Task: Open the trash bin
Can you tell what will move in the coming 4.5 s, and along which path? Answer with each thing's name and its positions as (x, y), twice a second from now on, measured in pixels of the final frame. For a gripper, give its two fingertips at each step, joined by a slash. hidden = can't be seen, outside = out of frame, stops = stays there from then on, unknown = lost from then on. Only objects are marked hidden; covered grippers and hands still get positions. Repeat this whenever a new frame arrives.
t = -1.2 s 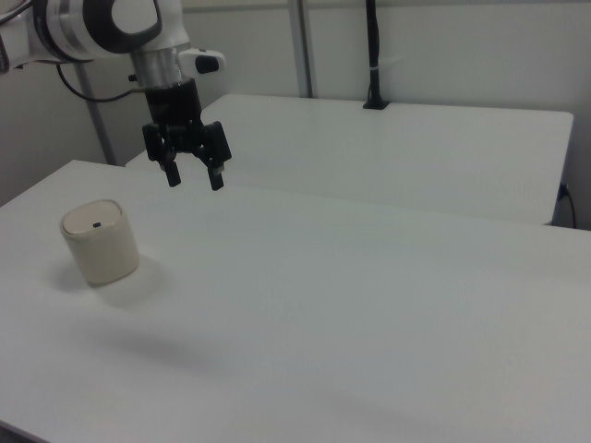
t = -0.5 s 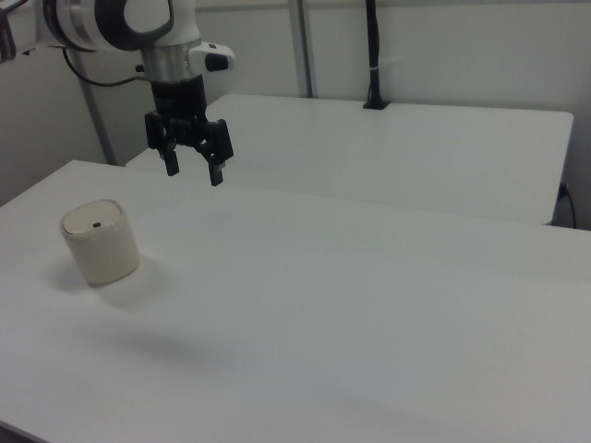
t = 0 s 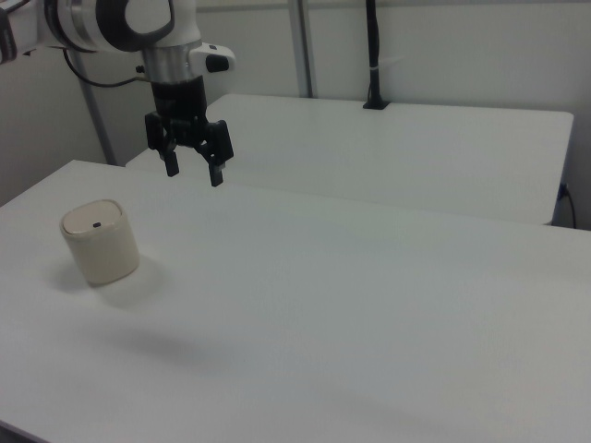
gripper: (217, 184)/(177, 176) (209, 189)/(182, 183) (189, 196)/(189, 196) (164, 192)/(164, 192) (82, 191)/(82, 191) (93, 202)/(93, 202) (90, 211)/(90, 211) (92, 219)/(91, 219) (117, 200)/(117, 200) (191, 194)/(164, 190)

